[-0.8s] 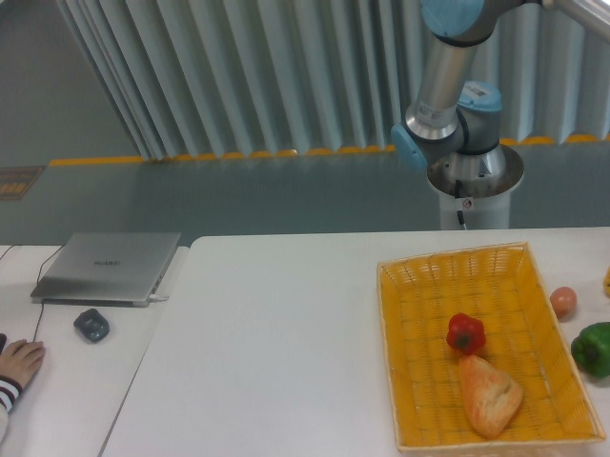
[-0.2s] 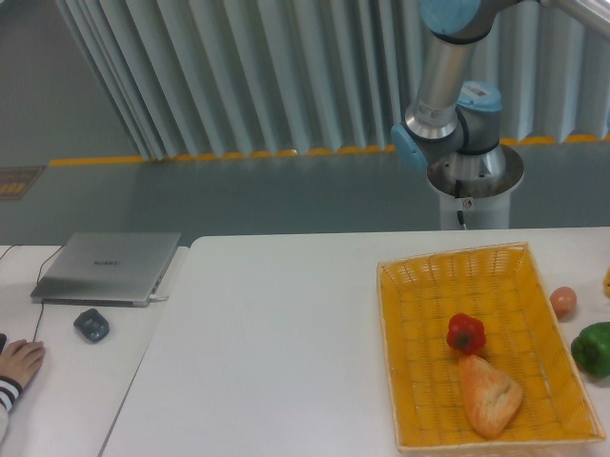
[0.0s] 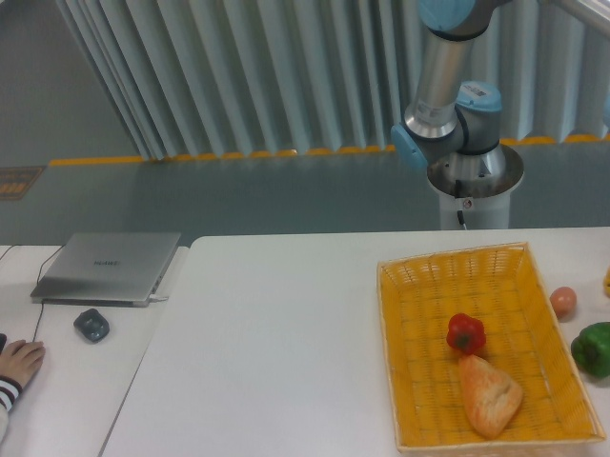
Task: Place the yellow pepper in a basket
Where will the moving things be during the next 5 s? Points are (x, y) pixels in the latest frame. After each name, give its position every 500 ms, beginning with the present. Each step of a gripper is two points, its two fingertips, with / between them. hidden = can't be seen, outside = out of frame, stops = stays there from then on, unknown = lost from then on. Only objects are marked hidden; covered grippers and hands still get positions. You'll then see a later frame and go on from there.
yellow pepper: (608, 283) (608, 283) (608, 283) (608, 283) (608, 283) (608, 283) (608, 283) (608, 283) hidden (608, 263) (567, 263)
gripper: outside outside outside outside outside outside outside outside outside outside (590, 271)/(573, 260)

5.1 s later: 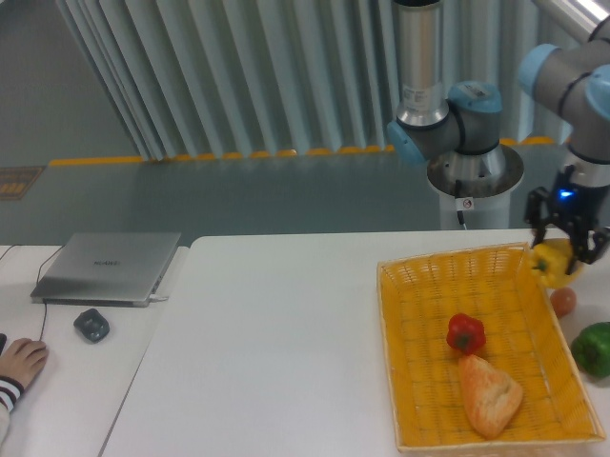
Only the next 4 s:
yellow pepper: (556, 263) (508, 247) (483, 239) (488, 269) (495, 300) stops
gripper: (566, 271)/(549, 260) (503, 253)/(489, 243) (488, 246)/(472, 232) (495, 251)/(463, 222) (522, 248)/(488, 221) (603, 270)/(555, 242) outside outside outside

